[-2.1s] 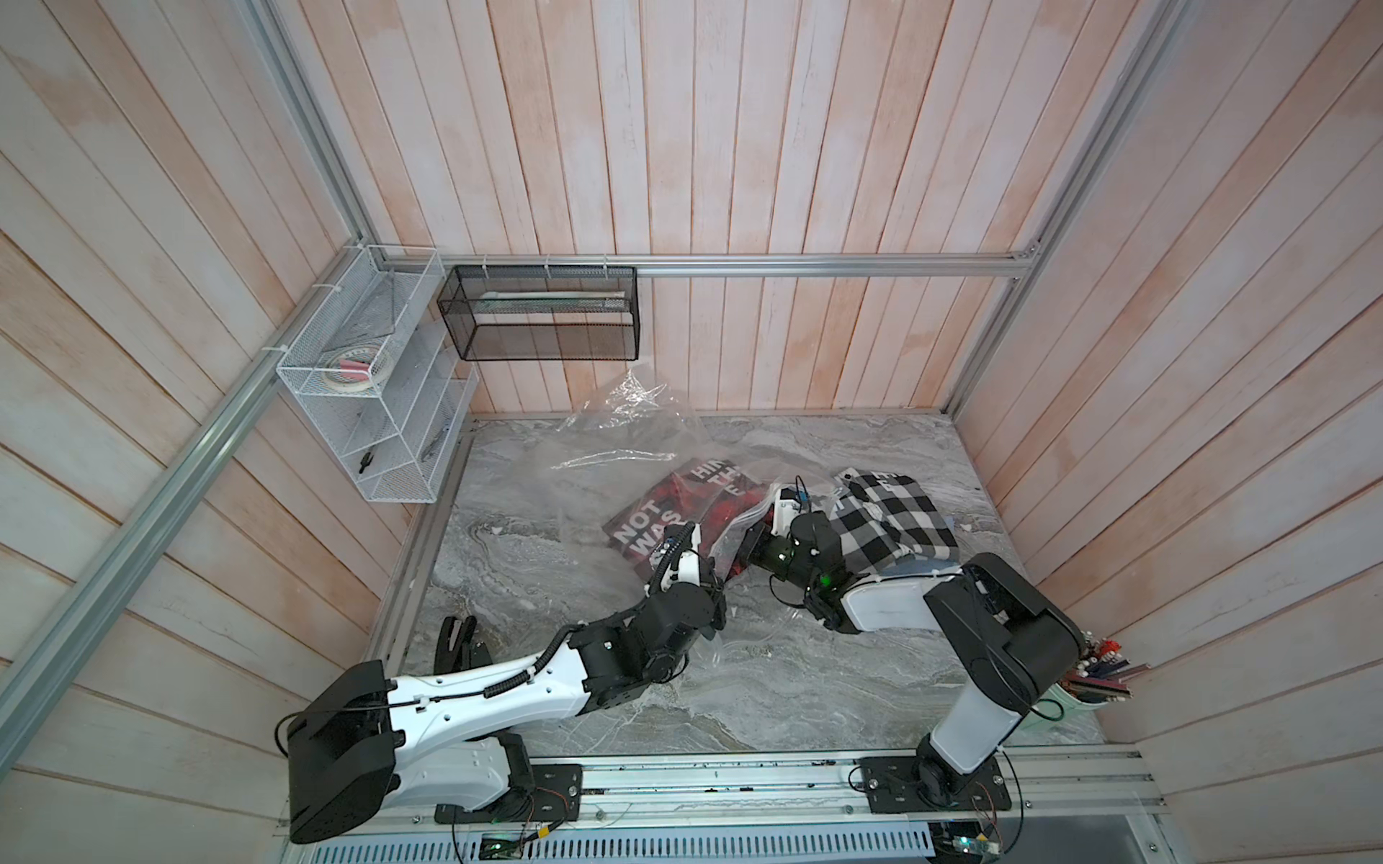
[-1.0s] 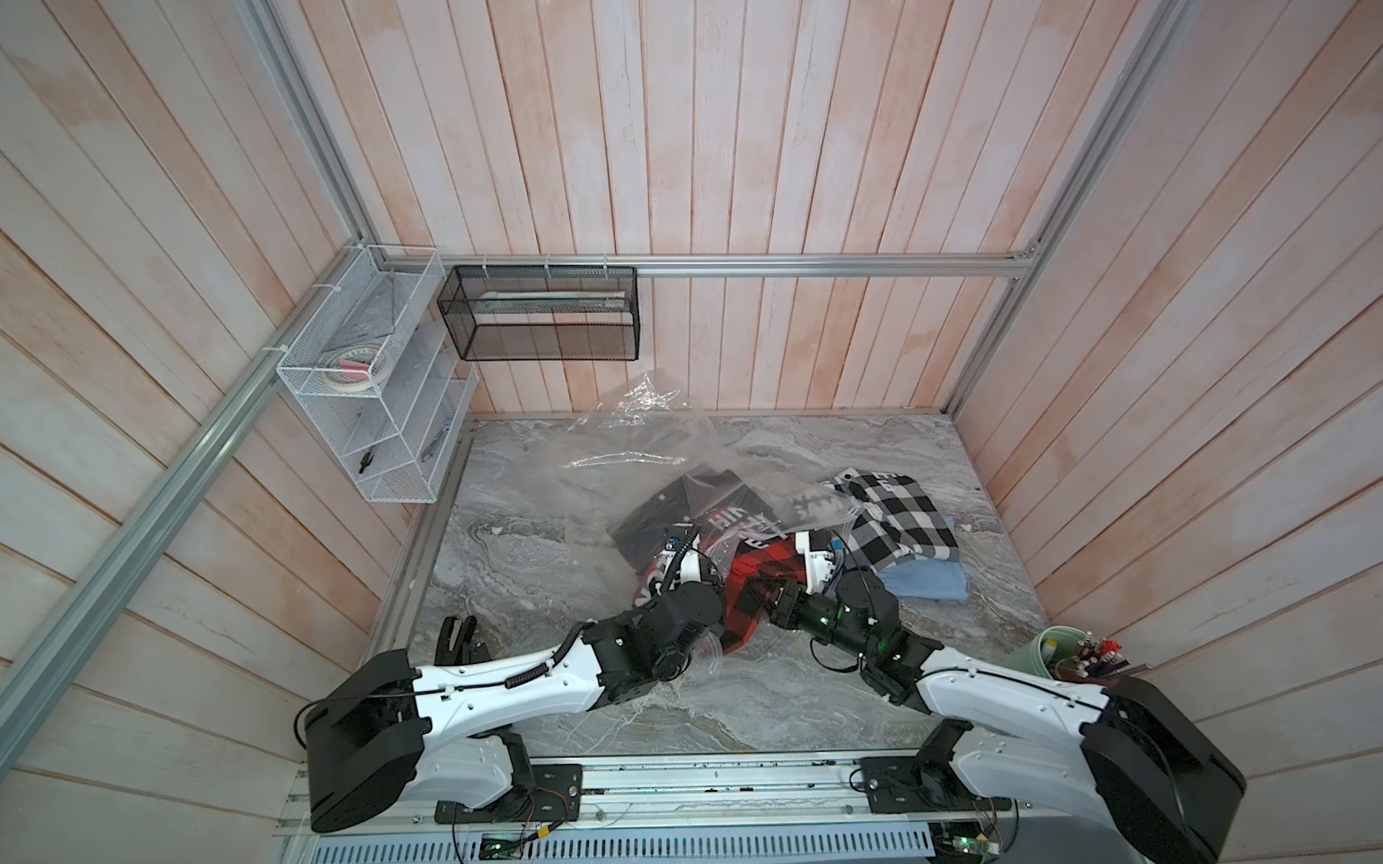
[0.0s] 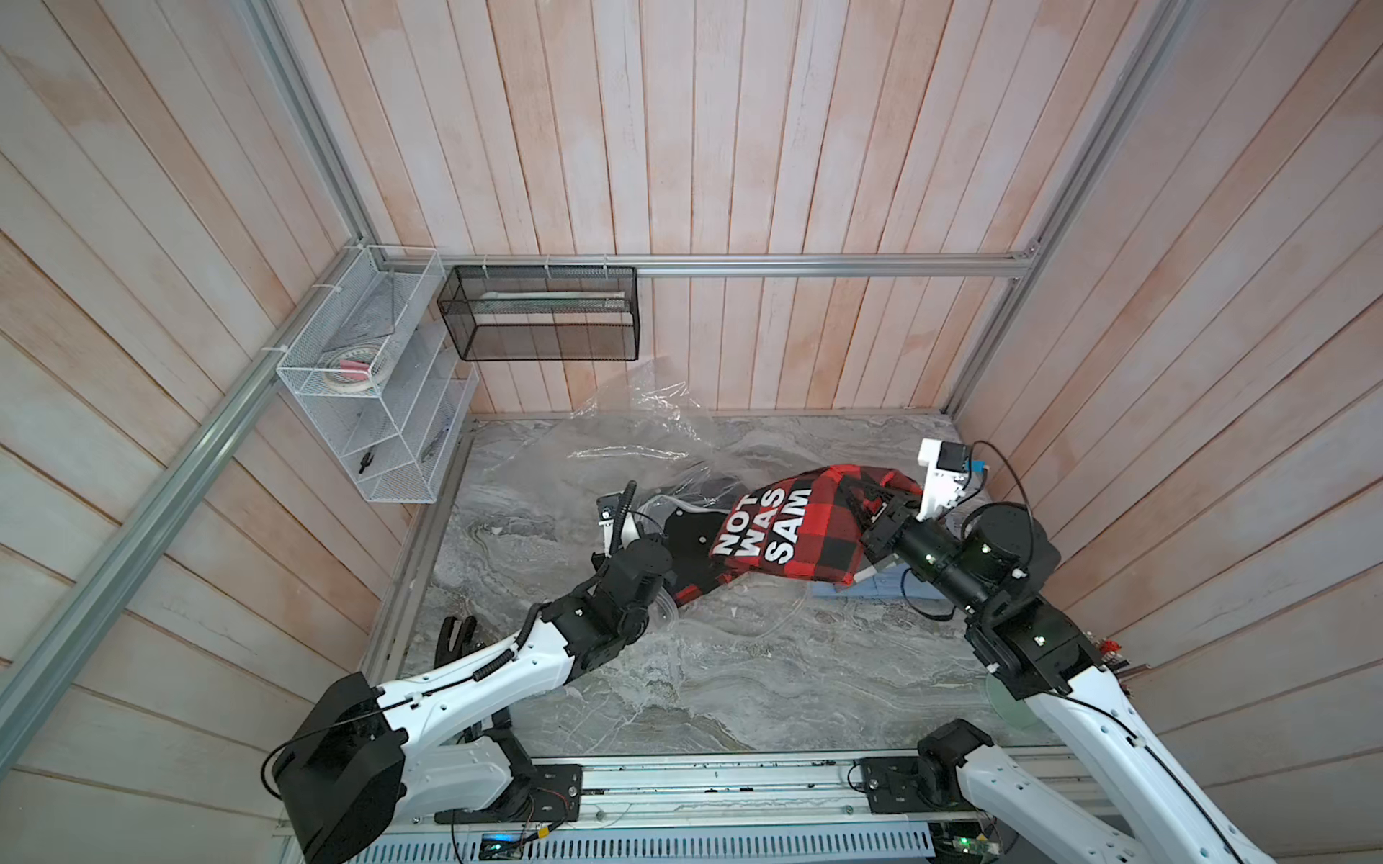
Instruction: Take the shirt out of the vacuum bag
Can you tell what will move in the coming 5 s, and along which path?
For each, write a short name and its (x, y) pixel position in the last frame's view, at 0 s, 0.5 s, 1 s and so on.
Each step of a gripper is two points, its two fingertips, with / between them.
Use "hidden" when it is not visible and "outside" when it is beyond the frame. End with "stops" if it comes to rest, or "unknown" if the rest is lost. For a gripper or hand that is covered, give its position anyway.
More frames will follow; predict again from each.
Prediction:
red plaid shirt with white lettering: (808, 523) (859, 468) (884, 443) (871, 486) (875, 477) (874, 515) (880, 534) (883, 537) (878, 525) (874, 503) (876, 499)
robot's right gripper: (844, 479)/(846, 479) (899, 406)/(902, 407) (904, 411)/(906, 412) (890, 457)/(892, 459) (894, 455)/(896, 456) (896, 537)/(899, 539) (907, 540)/(910, 542) (898, 573)/(903, 579) (894, 543)/(904, 564) (882, 503)/(895, 529) (905, 487)/(924, 515)

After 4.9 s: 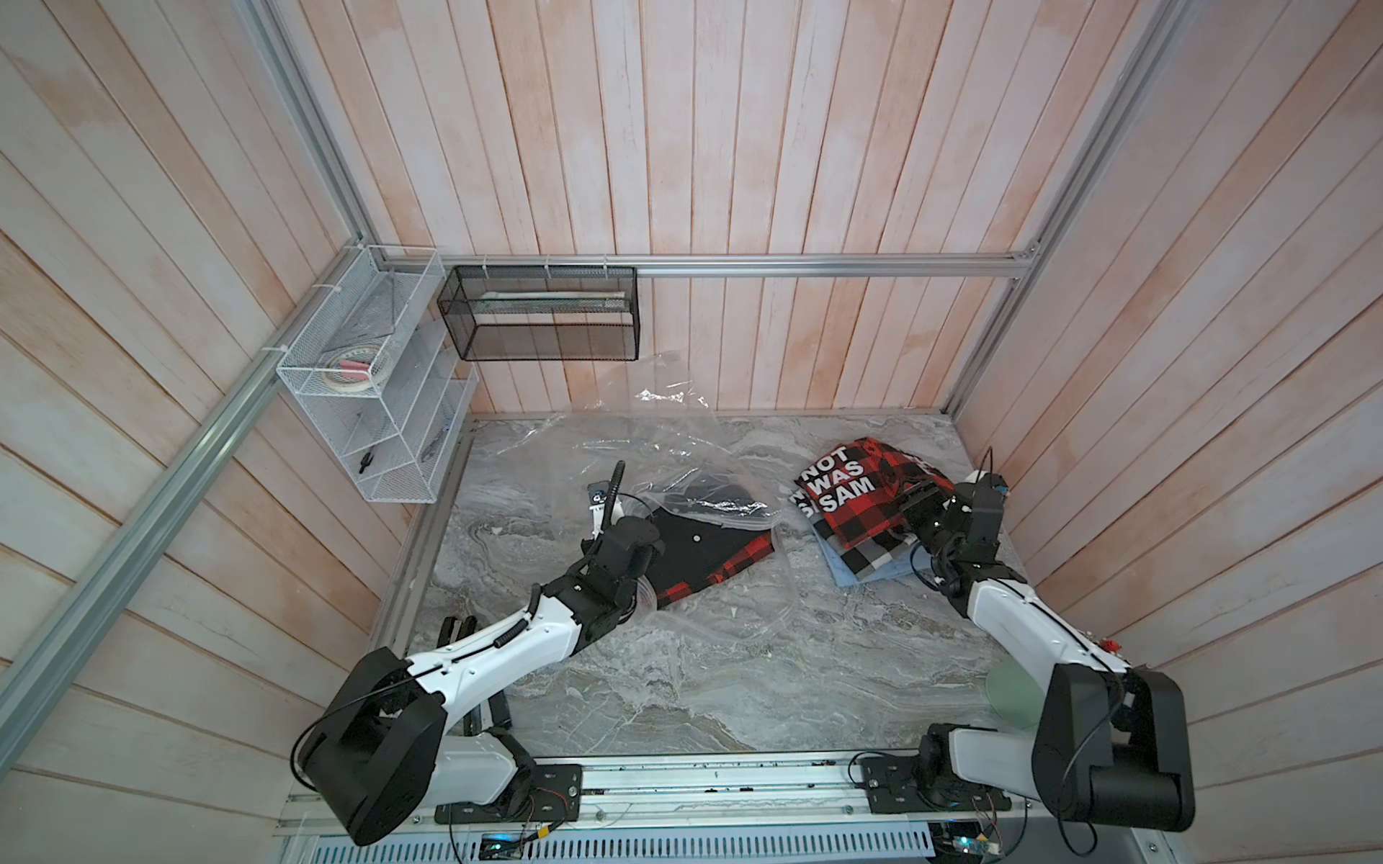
robot's left gripper: (624, 520)/(625, 520) (633, 516)/(634, 515) (648, 511)/(649, 511) (660, 519)/(661, 519) (662, 521)/(664, 521) (661, 522)/(662, 522) (660, 525)/(661, 525) stops
robot's right gripper: (903, 481)/(922, 509) (898, 521)/(919, 551) (793, 540)/(819, 557) (724, 566)/(752, 578) (710, 551)/(736, 566) (702, 549)/(725, 564) (700, 539)/(720, 552) (700, 544)/(715, 553) (703, 530)/(712, 536) (707, 526)/(709, 527) (712, 538)/(714, 539)

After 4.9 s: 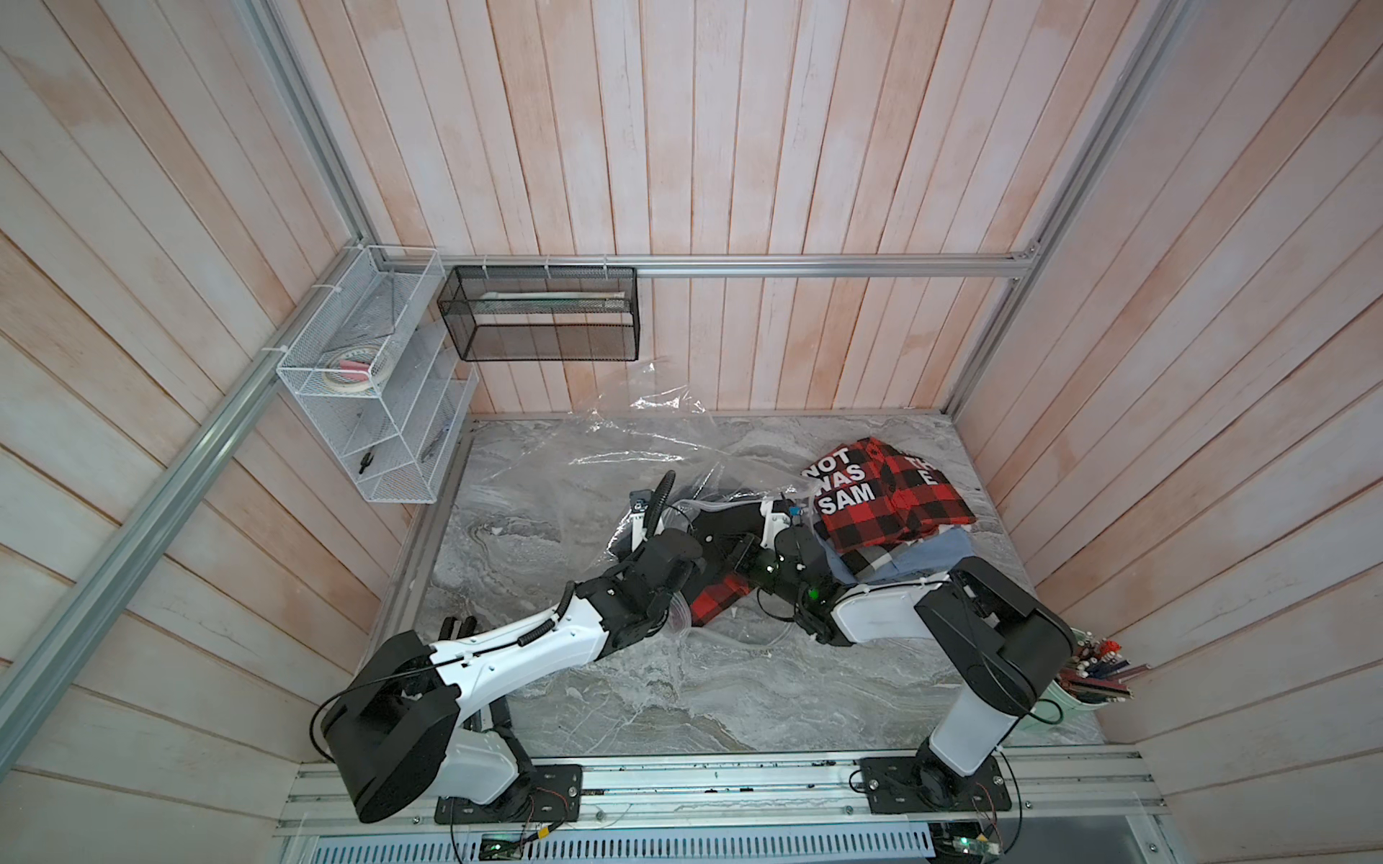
black buttoned shirt: (711, 540) (720, 555) (728, 570) (734, 568) (774, 503) (864, 426) (884, 413) (877, 415) (867, 469) (881, 490) (890, 505)
robot's right gripper: (714, 537)/(716, 539) (713, 551)/(715, 552) (714, 580)/(716, 581) (724, 551)/(726, 550) (784, 450)/(786, 450) (879, 379)/(881, 380) (898, 370)/(900, 372) (889, 376)/(892, 378) (884, 448)/(886, 450) (909, 497)/(911, 499) (909, 537)/(910, 540)

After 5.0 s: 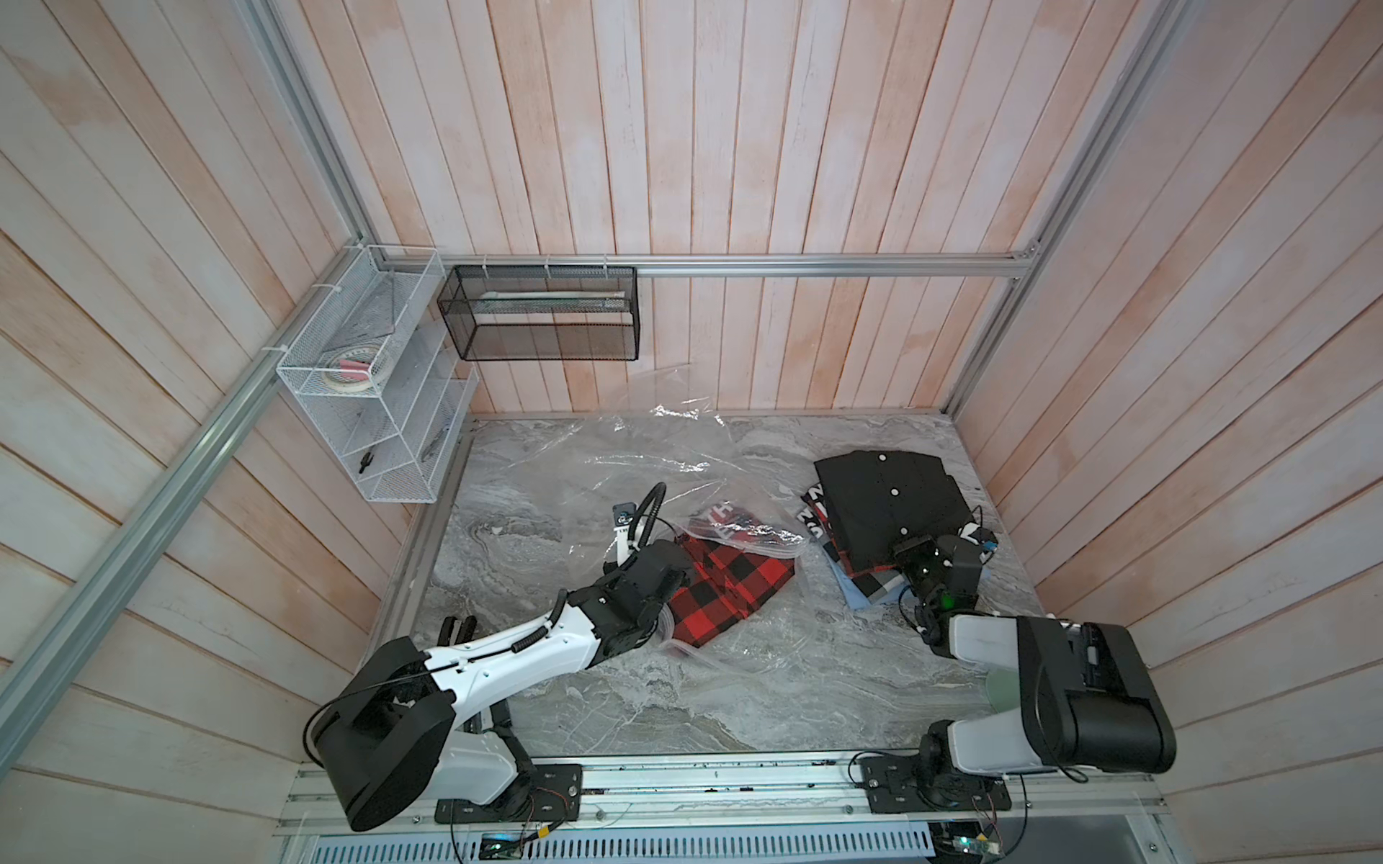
red plaid shirt with white lettering: (722, 572) (719, 572) (718, 569) (718, 568) (719, 568) (720, 567) (720, 566) (714, 562) (706, 552) stops
robot's right gripper: (909, 537)/(910, 540) (896, 511)/(906, 530) (890, 500)/(902, 523) (865, 506)/(882, 527) (755, 575)/(779, 584) (717, 603)/(745, 606) (725, 613)/(753, 622) (705, 594)/(730, 607) (693, 582)/(706, 590) (700, 552)/(715, 561) (704, 567)/(726, 579)

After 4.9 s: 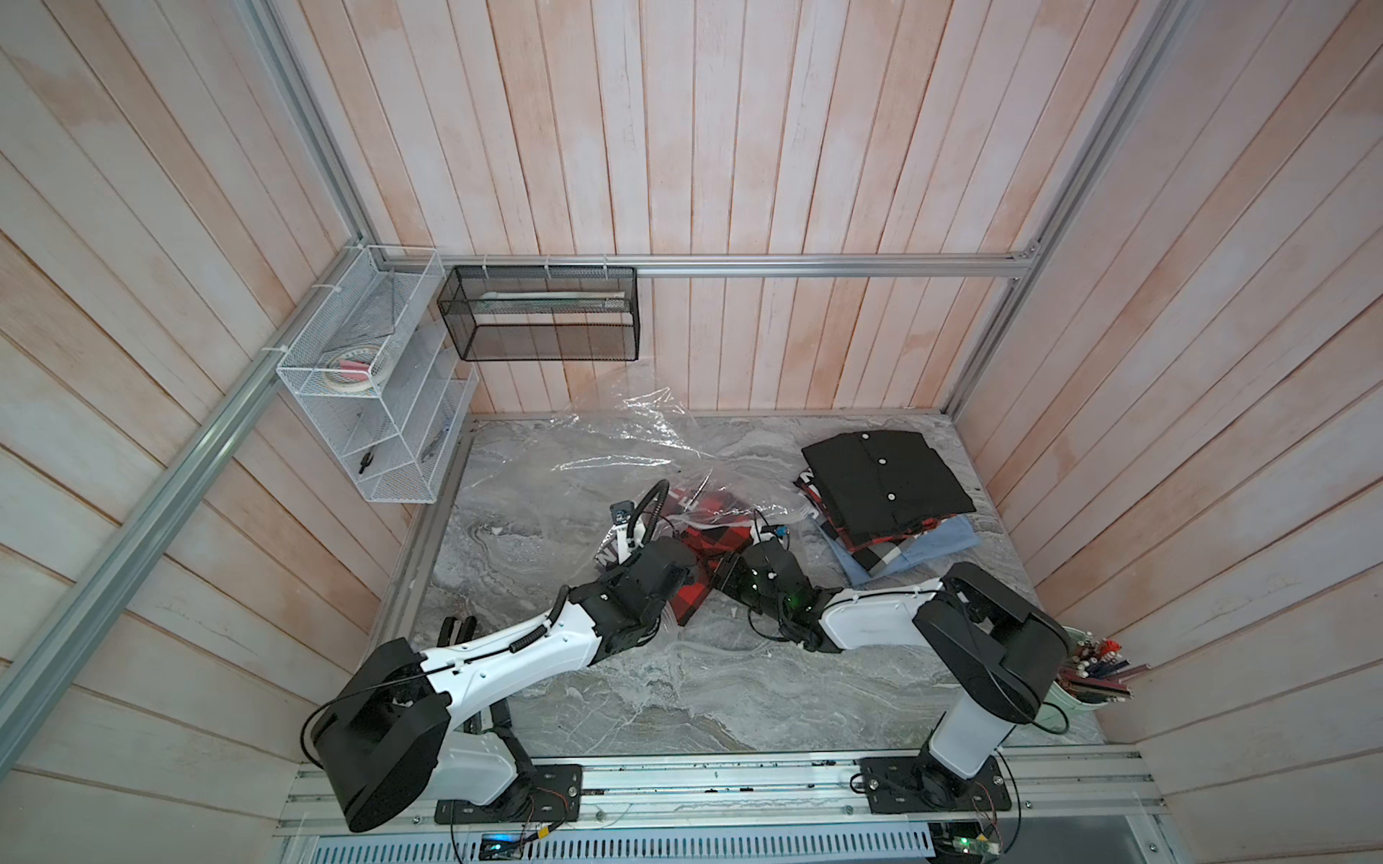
red plaid shirt with white lettering: (700, 551) (697, 550) (681, 539) (692, 549) (703, 560) (715, 573) (730, 576) (753, 548) (825, 482) (902, 420) (904, 414)
robot's right gripper: (704, 560)/(725, 572) (690, 558)/(711, 571) (688, 545)/(696, 551) (691, 515)/(693, 516) (690, 526)/(691, 527) (709, 565)/(711, 565) (719, 564)/(720, 564) (746, 524)/(747, 524) (856, 425)/(857, 425) (929, 376)/(930, 377) (920, 378)/(921, 379)

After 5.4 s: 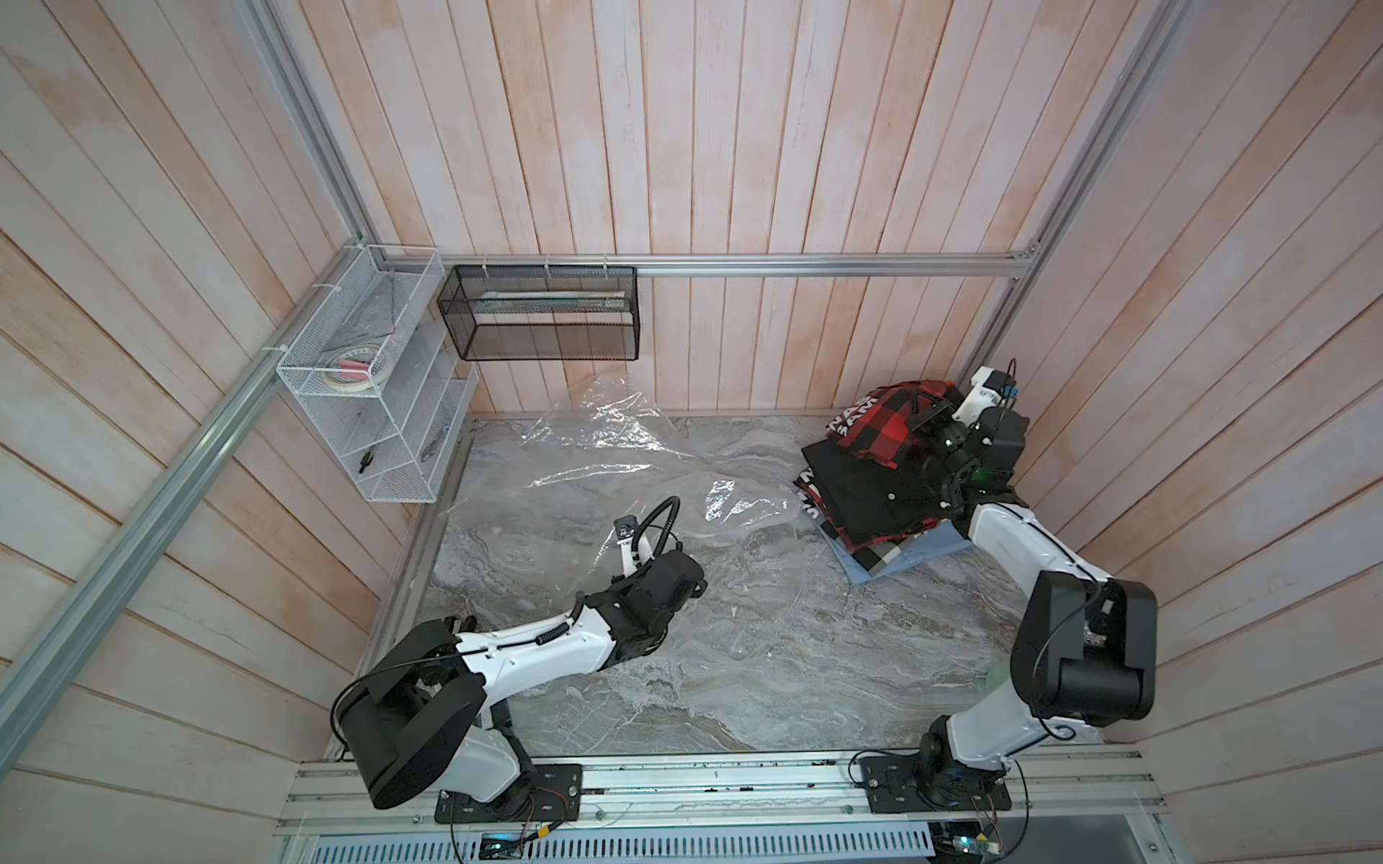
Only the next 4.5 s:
red plaid shirt with white lettering: (899, 423) (891, 447) (883, 470) stops
robot's left gripper: (652, 559)/(653, 558) (653, 558)/(654, 558) (654, 553)/(655, 553) (654, 552)/(655, 552) (655, 553)/(656, 553) (649, 547)/(677, 543) (659, 524)/(714, 521) (671, 470)/(729, 479) (544, 484)/(605, 469) (492, 541)/(550, 527)
robot's right gripper: (913, 392)/(914, 393) (895, 460)/(896, 461) (909, 468)/(909, 469) (903, 502)/(904, 503) (903, 506)/(911, 523) (911, 502)/(924, 527) (906, 473)/(934, 507) (890, 452)/(938, 477) (894, 484)/(956, 502) (923, 523)/(984, 543)

